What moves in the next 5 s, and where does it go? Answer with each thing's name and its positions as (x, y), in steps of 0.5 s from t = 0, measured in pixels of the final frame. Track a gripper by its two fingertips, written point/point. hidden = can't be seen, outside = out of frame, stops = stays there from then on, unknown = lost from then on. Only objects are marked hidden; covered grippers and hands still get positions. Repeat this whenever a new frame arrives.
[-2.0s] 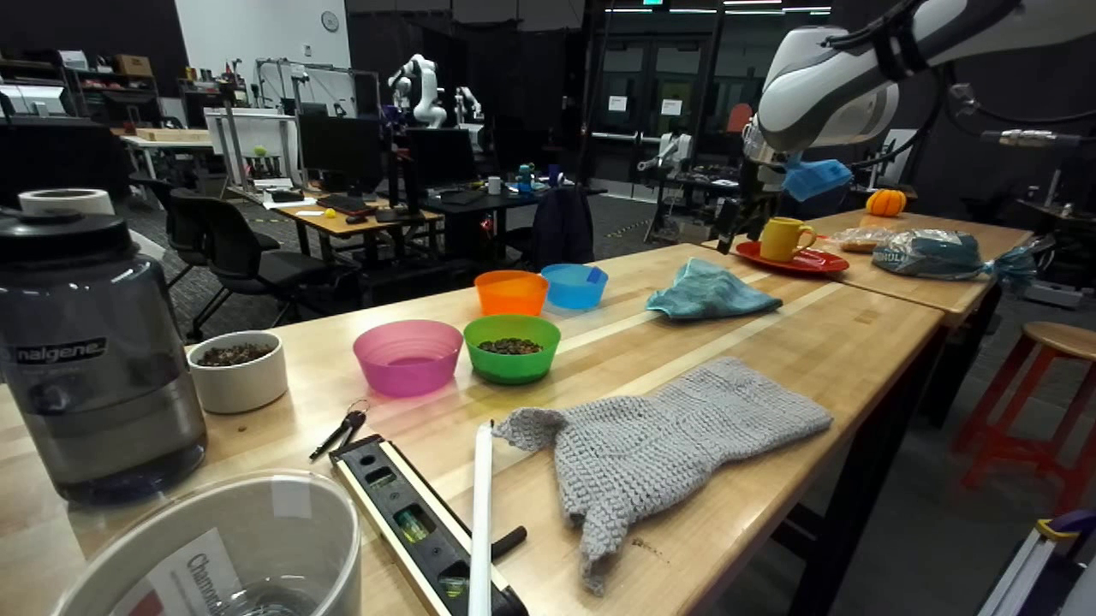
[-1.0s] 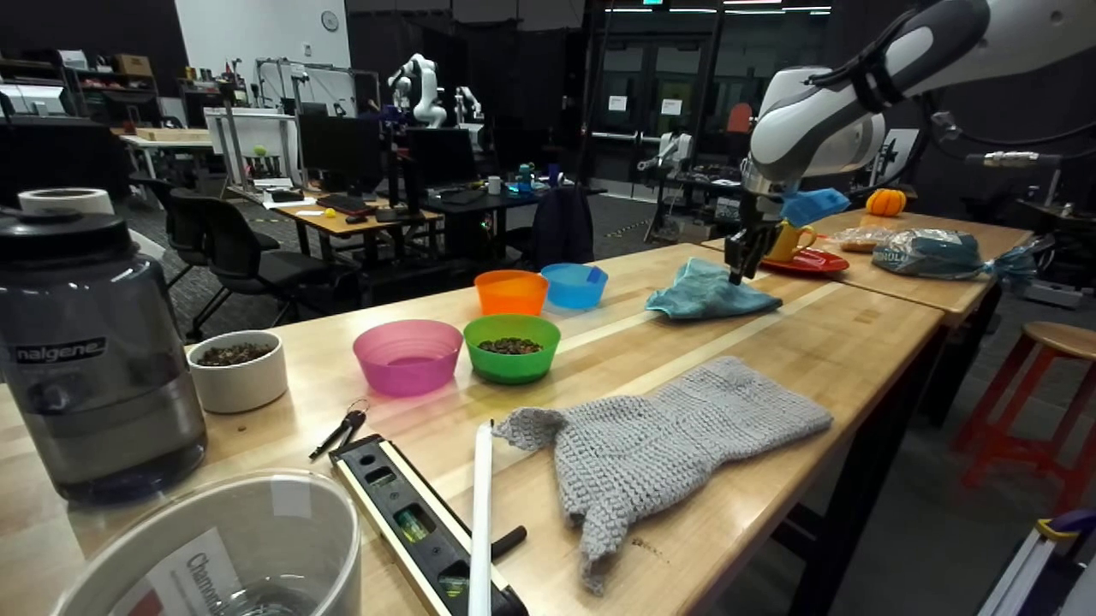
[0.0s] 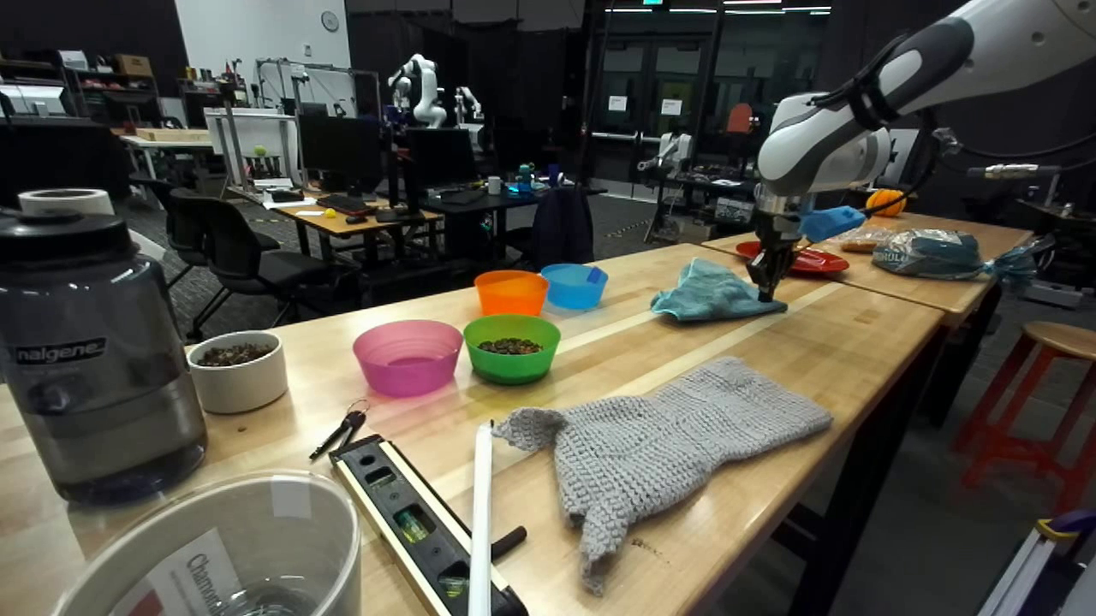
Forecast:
teal cloth: (712, 294) (743, 299) (773, 304) (801, 308) stops
gripper: (765, 303)/(764, 304) (786, 309)/(785, 309) (824, 315)/(824, 315) (854, 318)/(854, 318) (848, 306)/(840, 311) (833, 298)/(818, 314) (809, 298)/(794, 322) (792, 292)/(780, 319) (771, 300)/(760, 330) (753, 303)/(741, 336) (753, 304)/(730, 332)

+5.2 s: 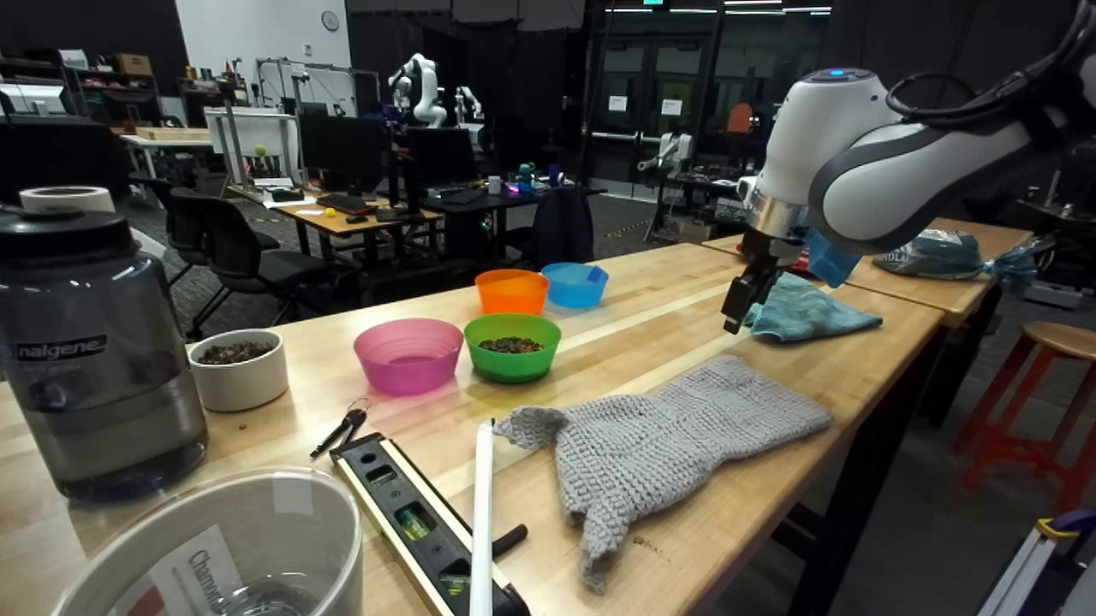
teal cloth: (801, 308) (801, 308) (801, 308) (801, 308) (801, 308) (801, 308) (801, 308) (801, 310) (800, 312) (795, 316) (784, 323)
gripper: (756, 304)/(731, 332) (749, 299)/(746, 329) (760, 292)/(782, 322) (752, 299)/(794, 325) (740, 303)/(786, 329) (730, 306)/(776, 331) (733, 304)/(776, 326) (738, 314)/(780, 334) (747, 319)/(764, 328) (747, 328)/(749, 330) (740, 344)/(742, 345)

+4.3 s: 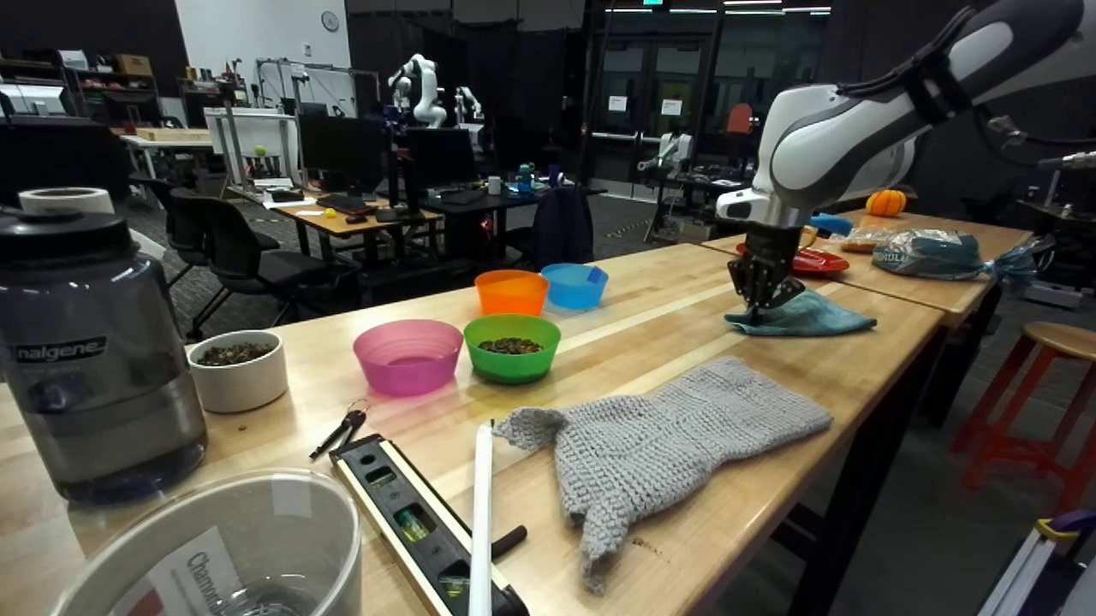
teal cloth: (800, 313) (789, 320) (779, 327) (776, 323) (775, 312) stops
gripper: (750, 324)/(754, 326) (741, 337)/(743, 338) (746, 346)/(748, 347) (757, 322)/(760, 322) (755, 291)/(758, 291) (746, 289)/(748, 290) (744, 285)/(747, 285) (734, 283)/(755, 287) (711, 249)/(741, 268) (733, 247)/(753, 268) (757, 241)/(767, 256)

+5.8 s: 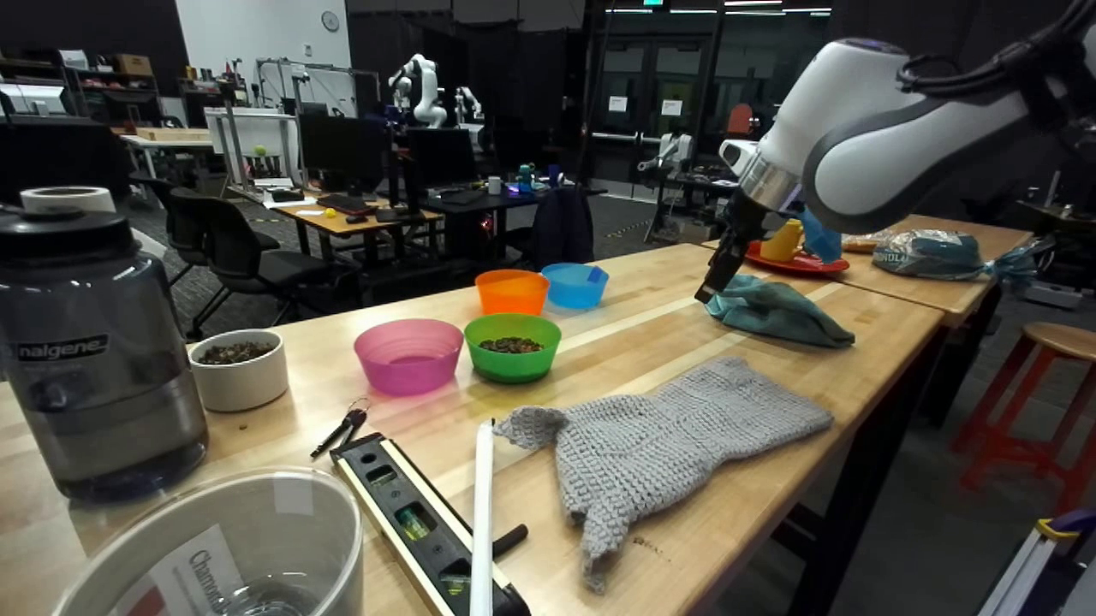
gripper: (712, 269)/(701, 300) (729, 262)/(715, 299) (740, 273)/(731, 302) (740, 278)/(738, 284) (746, 270)/(746, 270) (745, 279)/(740, 295) (744, 265)/(733, 298) (737, 274)/(729, 302) (733, 286)/(731, 293) (731, 287)/(731, 287) (736, 263)/(736, 264)

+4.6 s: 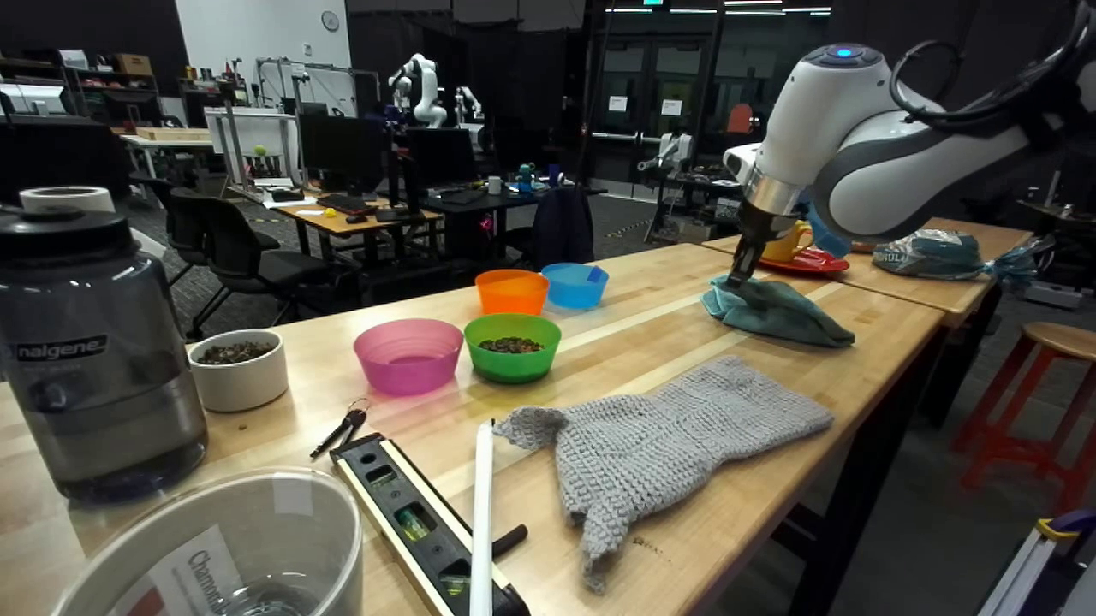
gripper: (732, 284)/(731, 285) (739, 257)/(738, 258) (754, 247)/(754, 247) (763, 245)/(762, 246) (761, 243)/(760, 243) (754, 247)/(754, 247) (757, 237)/(744, 251) (750, 256)/(727, 278) (744, 274)/(731, 287) (743, 282)/(743, 282) (750, 271)/(750, 272)

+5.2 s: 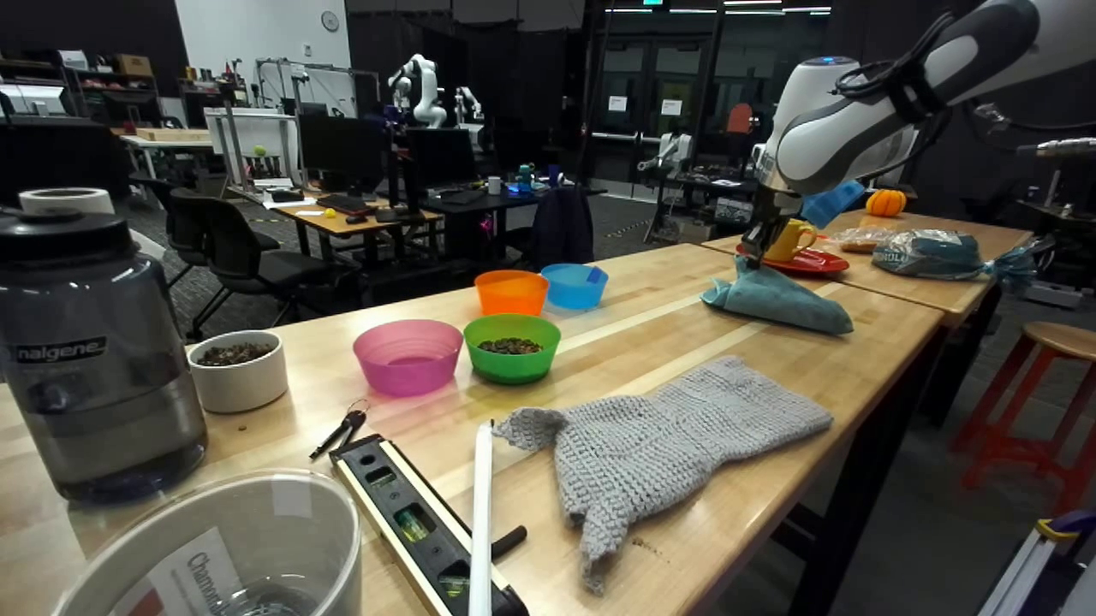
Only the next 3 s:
gripper: (753, 267)/(752, 267) (746, 273)/(746, 273) (742, 284)/(741, 285) (750, 273)/(735, 284) (768, 262)/(743, 278) (792, 257)/(770, 273) (826, 260)/(805, 275)

